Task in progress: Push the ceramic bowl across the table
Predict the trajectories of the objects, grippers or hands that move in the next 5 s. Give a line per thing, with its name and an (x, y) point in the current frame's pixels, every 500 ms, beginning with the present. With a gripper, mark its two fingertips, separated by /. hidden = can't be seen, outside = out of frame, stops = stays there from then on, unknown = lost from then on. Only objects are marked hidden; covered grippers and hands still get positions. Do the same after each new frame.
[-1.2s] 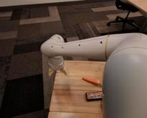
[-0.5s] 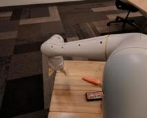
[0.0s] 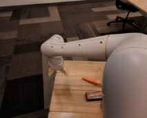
robot's right gripper: (51, 77)/(65, 76) (51, 77)/(65, 76) (51, 77)/(65, 76) (51, 77)/(65, 76) (51, 77)/(65, 76) (51, 77)/(65, 76) (51, 77)/(65, 76) (53, 78)/(67, 77) (65, 81)/(79, 83) (73, 86)/(88, 89) (78, 86)/(92, 91)

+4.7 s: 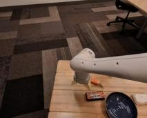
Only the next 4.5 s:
dark blue ceramic bowl: (121, 108) (121, 108) (121, 108) (128, 113) (134, 116) (136, 117) (135, 117) (135, 117) (135, 117) hidden
robot's right gripper: (73, 86)/(88, 89) (83, 87)/(97, 93) (90, 87)/(104, 93) (96, 92)/(110, 100) (107, 103)/(123, 117) (103, 103)/(119, 116) (107, 97)/(122, 109) (106, 86)/(119, 96) (106, 89)/(119, 99) (117, 104)/outside

